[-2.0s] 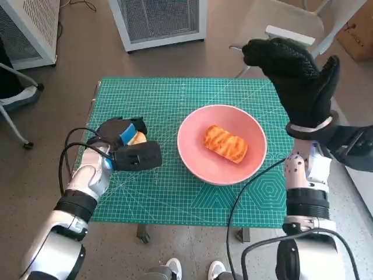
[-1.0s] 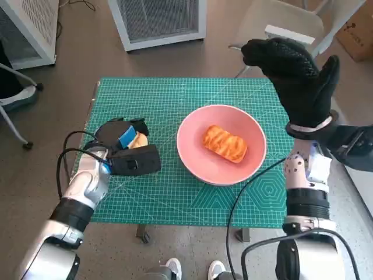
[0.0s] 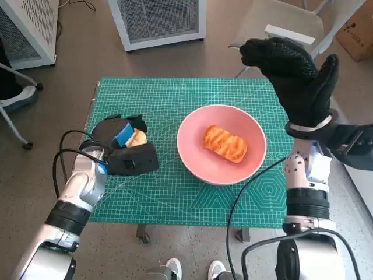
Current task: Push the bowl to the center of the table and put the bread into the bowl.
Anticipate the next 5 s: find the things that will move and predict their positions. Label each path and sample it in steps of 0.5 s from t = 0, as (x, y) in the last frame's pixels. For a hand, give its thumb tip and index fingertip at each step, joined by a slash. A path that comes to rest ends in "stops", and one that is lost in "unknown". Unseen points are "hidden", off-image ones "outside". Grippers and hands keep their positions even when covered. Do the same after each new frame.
round bread bun: (133, 136) (133, 136) (134, 133) (134, 129) (136, 125) (140, 120) (144, 116) (153, 112) (164, 107) (176, 107) (189, 108)
left robot hand: (135, 149)/(146, 130) (135, 149)/(146, 130) (136, 147)/(146, 125) (136, 144)/(147, 121) (138, 140)/(149, 116) (142, 136)/(153, 111) (145, 131)/(157, 105) (154, 127)/(166, 100) (165, 123)/(179, 95) (176, 123)/(191, 96) (188, 123)/(205, 97)

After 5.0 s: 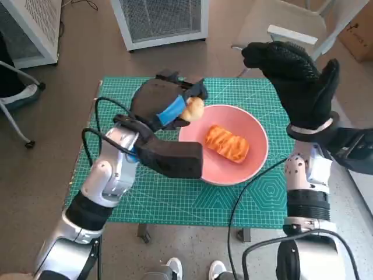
round bread bun: (189, 108) (206, 110) (206, 113) (206, 116) (206, 118) (207, 119) (209, 124) (210, 124) (210, 125) (211, 126) (207, 129)
left robot hand: (188, 123)/(205, 97) (203, 125)/(223, 100) (203, 128)/(223, 104) (203, 131)/(223, 108) (203, 132)/(223, 110) (204, 133)/(224, 112) (206, 137)/(226, 116) (207, 138)/(226, 114) (205, 136)/(227, 108) (206, 136)/(227, 105) (208, 137)/(229, 102)

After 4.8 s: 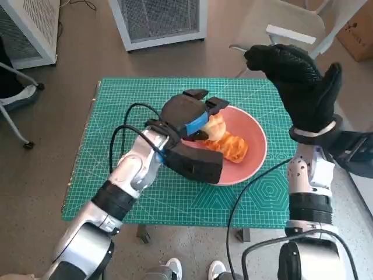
round bread bun: (211, 126) (202, 132) (220, 155) (217, 157) (211, 153) (216, 159) stops
left robot hand: (206, 136)/(228, 104) (210, 137)/(231, 100) (209, 136)/(226, 96) (208, 132)/(221, 89) (206, 128)/(217, 82) (206, 125)/(213, 80) (205, 125)/(212, 80) (205, 127)/(212, 82) (205, 128)/(212, 84) stops
right robot hand: (336, 64)/(245, 55) (335, 64)/(244, 55) (332, 63)/(242, 55) (330, 62)/(241, 56) stops

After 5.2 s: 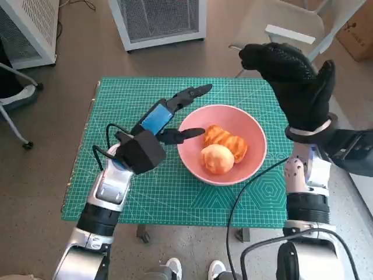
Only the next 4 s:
left robot hand: (205, 131)/(212, 86) (197, 123)/(202, 75) (182, 111)/(180, 59) (165, 102)/(160, 47) (153, 101)/(146, 41) (148, 100)/(139, 39) (149, 100)/(141, 40) stops

